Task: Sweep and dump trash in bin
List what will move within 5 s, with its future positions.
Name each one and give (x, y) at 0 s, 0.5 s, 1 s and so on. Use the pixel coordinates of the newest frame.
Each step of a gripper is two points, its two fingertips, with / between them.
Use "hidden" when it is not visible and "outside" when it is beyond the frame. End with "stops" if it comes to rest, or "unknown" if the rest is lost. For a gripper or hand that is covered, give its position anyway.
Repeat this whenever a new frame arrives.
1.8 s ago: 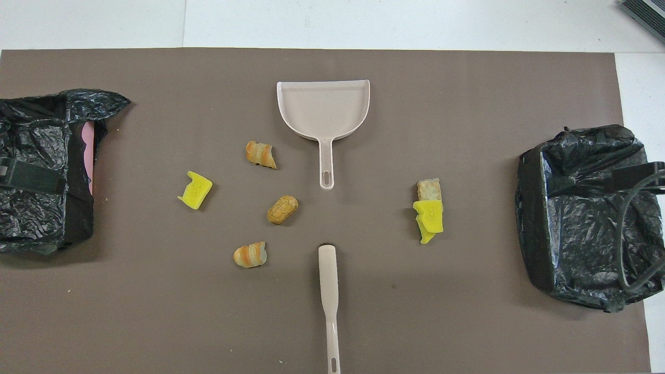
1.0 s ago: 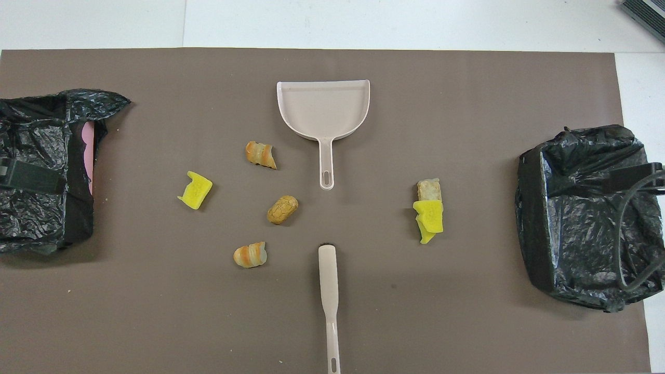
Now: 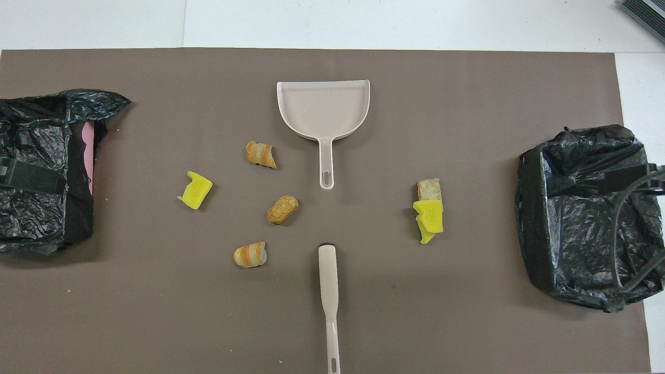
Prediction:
robot's left gripper: (55, 187)/outside (55, 187)/outside (56, 188)/outside (55, 188)/outside (57, 190)/outside (80, 200)/(15, 189) (230, 256)/(173, 248) (337, 313)/(290, 307) (353, 334)/(312, 328) (354, 344)/(316, 341) (351, 346)/(318, 344)
robot's right gripper: outside/(604, 186) outside/(604, 186) outside/(604, 186) outside/(603, 187) (663, 190)/(601, 189) (663, 192)/(602, 191) (663, 194)/(601, 192) (650, 194)/(589, 194) (573, 167)/(518, 172) (508, 155)/(458, 155) (489, 144)/(441, 144)

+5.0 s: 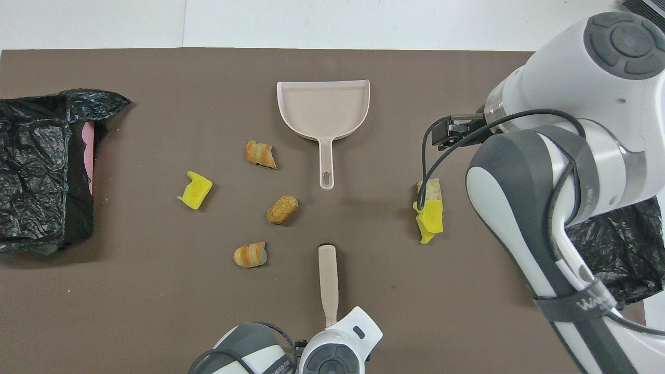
beige dustpan: (324, 118) (324, 118) (324, 118) (324, 118) (324, 118) (324, 118) (324, 118) (324, 118) (324, 118) (321, 114) (343, 118)
beige hand brush: (330, 306) (328, 309) (322, 309) (273, 269) (208, 231) (153, 213) (142, 206) (158, 213) (192, 228) (208, 221) (199, 187)
yellow sponge scrap: (195, 190) (195, 190) (195, 190) (195, 190) (195, 190) (195, 190) (195, 190) (195, 190) (222, 198) (242, 199) (245, 197)
robot's left gripper: (351, 346)/(318, 344) (342, 349)/(319, 348) (329, 353)/(318, 352) (298, 316)/(285, 318) (221, 266)/(209, 269) (163, 251)/(151, 254) (156, 244)/(144, 248) (164, 251)/(152, 253) (193, 266)/(182, 265) (213, 268)/(202, 267) (189, 227)/(177, 226)
robot's right gripper: (489, 145)/(442, 144) (465, 143)/(419, 143) (453, 146)/(408, 147) (461, 145)/(417, 149) (440, 149)/(396, 153) (370, 155)/(332, 162) (344, 158)/(308, 166) (346, 154)/(311, 161) (340, 156)/(315, 161) (336, 155)/(323, 158) (391, 142)/(379, 151)

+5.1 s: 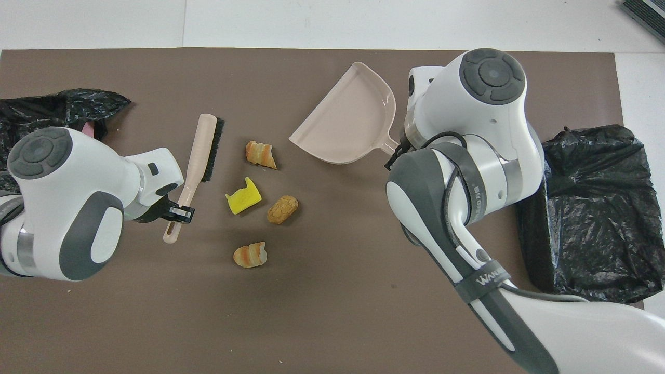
beige dustpan: (353, 121) (363, 185) (353, 207) (349, 211) (348, 211) (349, 214) (350, 215) stops
beige hand brush: (194, 175) (201, 157) (217, 185) (230, 200) (217, 213) (260, 241) (290, 252) (264, 278) (261, 312) (285, 289) (325, 282)
yellow sponge scrap: (244, 196) (244, 196) (244, 196) (255, 211) (257, 212) (296, 216) (325, 219) (328, 221) (327, 223) (328, 224) (350, 218)
angular croissant piece: (261, 155) (262, 155) (273, 164) (290, 177) stops
brown oval nugget: (283, 209) (283, 209) (283, 209) (285, 213) (286, 214) (319, 210) (347, 207) (353, 207) (353, 210) (353, 210) (361, 201)
rounded striped croissant piece: (250, 255) (250, 255) (250, 255) (250, 255) (250, 255) hidden hidden hidden (258, 255) (279, 235) (326, 217)
robot's left gripper: (185, 217)/(175, 214) (180, 191)/(170, 186) (190, 215)/(182, 208) (206, 232)/(198, 224) (209, 251)/(198, 248) (250, 281)/(239, 281) (302, 291)/(291, 291) (276, 314)/(264, 318) (289, 346)/(279, 354) (316, 312)/(307, 319) (341, 321)/(330, 323)
robot's right gripper: (404, 149)/(395, 160) (420, 187)/(417, 201) (406, 207)/(404, 221) (400, 211)/(398, 225) (400, 212)/(398, 225) (402, 216)/(400, 230) stops

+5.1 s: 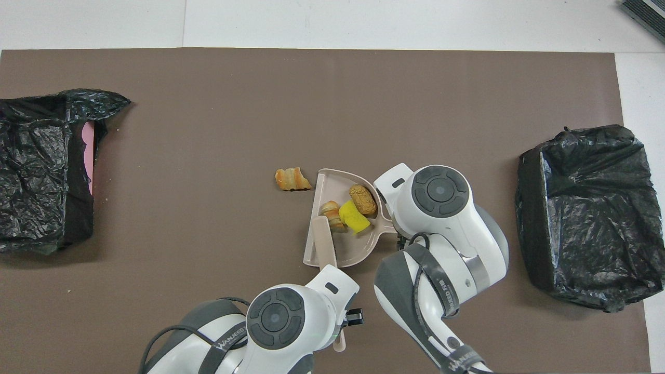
beige dustpan: (350, 219) (350, 219) (350, 219) (350, 219) (350, 219) (350, 219) (350, 219) (350, 219) (351, 219) (370, 211) (414, 191)
beige hand brush: (330, 282) (292, 248) (259, 216) (282, 231) (314, 249) (301, 250) (281, 258) (287, 279) (301, 291) (291, 299) (311, 321)
yellow sponge scrap: (353, 217) (352, 218) (351, 218) (354, 221) (359, 226) (357, 228) (357, 228) (359, 228) (363, 227) (382, 218) (427, 198)
angular croissant piece: (292, 179) (292, 179) (282, 171) (294, 176) (319, 183) (327, 184) (327, 184) (327, 184) (328, 184) (346, 174) (387, 150)
brown oval nugget: (363, 199) (363, 199) (363, 199) (363, 199) (362, 199) (361, 199) (361, 199) (360, 199) (359, 198) (378, 187) (422, 164)
rounded striped croissant piece: (332, 215) (328, 213) (327, 212) (331, 215) (329, 221) (314, 225) (312, 226) (321, 232) (340, 245) (357, 237) (400, 217)
robot's left gripper: (343, 320)/(332, 322) (307, 289)/(296, 291) (259, 249)/(247, 248) (272, 265)/(262, 263) (318, 300)/(307, 295) (288, 295)/(276, 290) (270, 304)/(258, 300) (278, 316)/(267, 313) (300, 336)/(288, 333) (289, 334)/(276, 336) (323, 360)/(311, 363)
robot's right gripper: (404, 220)/(402, 234) (404, 220)/(402, 234) (404, 220)/(402, 234) (404, 220)/(402, 234) (404, 220)/(402, 234) (404, 220)/(402, 234) (404, 220)/(402, 234) (404, 220)/(402, 234) (404, 220)/(402, 234) (412, 215)/(410, 229) (469, 190)/(467, 205)

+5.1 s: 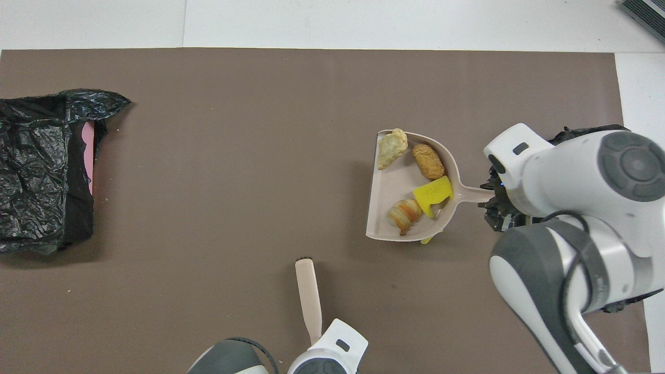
beige dustpan: (420, 188) (532, 192) (609, 202) (636, 205) (646, 218) (643, 228) (645, 230) (623, 209) (540, 177) (430, 147) (358, 132)
beige hand brush: (314, 324) (327, 335) (331, 334) stops
yellow sponge scrap: (432, 195) (542, 202) (621, 219) (649, 223) (658, 236) (619, 242) (611, 238) (614, 236) hidden hidden (614, 236)
angular croissant piece: (392, 148) (506, 149) (589, 166) (623, 171) (632, 185) (588, 235) (572, 251) (572, 251) hidden hidden (572, 251)
brown oval nugget: (428, 161) (541, 164) (624, 179) (651, 183) (659, 198) (600, 212) (580, 216) hidden hidden hidden (580, 216)
rounded striped croissant piece: (405, 215) (503, 221) (578, 232) (612, 233) (625, 246) (580, 204) (564, 186) hidden hidden hidden (564, 186)
robot's left gripper: (328, 367)/(316, 369) outside outside (355, 334)/(313, 341) (286, 239)/(236, 242) (139, 173)/(79, 175) (77, 170)/(13, 167) (67, 178)/(3, 171) (64, 189)/outside (57, 190)/outside (57, 190)/outside
robot's right gripper: (481, 188)/(479, 203) (604, 197)/(601, 215) outside outside outside outside outside outside (527, 196)/(512, 209) (406, 183)/(390, 187) (323, 180)/(308, 181)

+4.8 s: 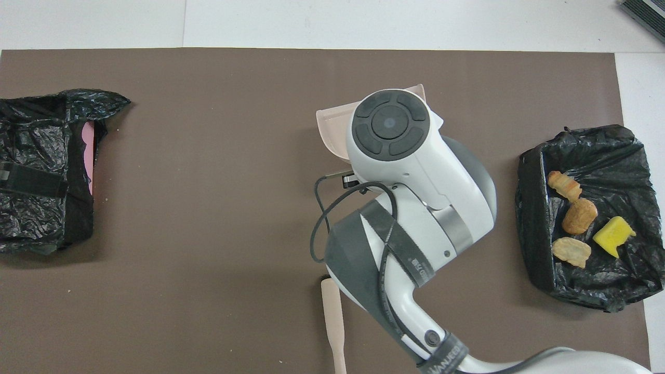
beige dustpan: (375, 133) (329, 131) (323, 139) stops
robot's left gripper: (57, 190)/outside (57, 190)/outside (57, 190)/outside (57, 190)/outside (57, 190)/outside (57, 192)/outside (122, 183)/(59, 175) (251, 169)/(197, 171) (307, 173)/(259, 175) (344, 174)/(302, 179) (357, 192)/(319, 196)
robot's right gripper: (344, 177)/(328, 178) (318, 183)/(304, 183) (329, 188)/(315, 189) (337, 189)/(323, 191) (361, 192)/(320, 202) (366, 266)/(321, 279) (373, 342)/(331, 358) (359, 353)/(320, 369) (354, 355)/(317, 371) (352, 356)/(320, 370) (343, 360)/(333, 364)

